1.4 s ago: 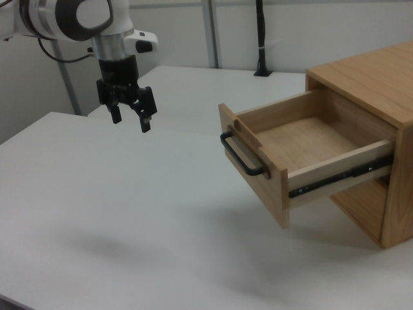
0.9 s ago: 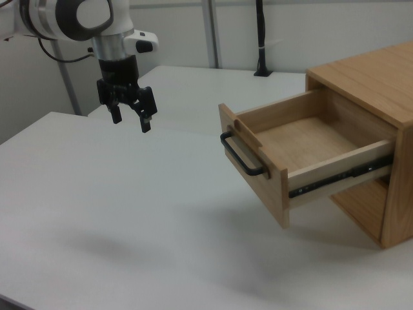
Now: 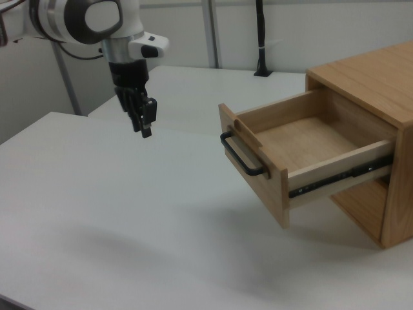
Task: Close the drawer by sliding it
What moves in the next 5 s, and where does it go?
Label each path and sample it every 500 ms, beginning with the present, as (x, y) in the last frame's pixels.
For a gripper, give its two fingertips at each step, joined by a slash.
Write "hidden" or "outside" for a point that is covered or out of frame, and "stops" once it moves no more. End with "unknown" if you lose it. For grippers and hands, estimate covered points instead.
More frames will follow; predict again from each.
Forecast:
wooden drawer with black handle: (302, 149) (305, 147) (309, 146) (345, 133) (374, 123) (380, 120) (386, 118) stops
gripper: (149, 137)/(140, 131) (180, 140)/(176, 136) (227, 156)/(225, 153) (281, 146)/(278, 143) (319, 135)/(315, 132) (333, 131)/(329, 128) (336, 130)/(332, 127) (318, 124)/(310, 117) (222, 136)/(209, 128) (161, 128)/(137, 120) (161, 130)/(134, 124)

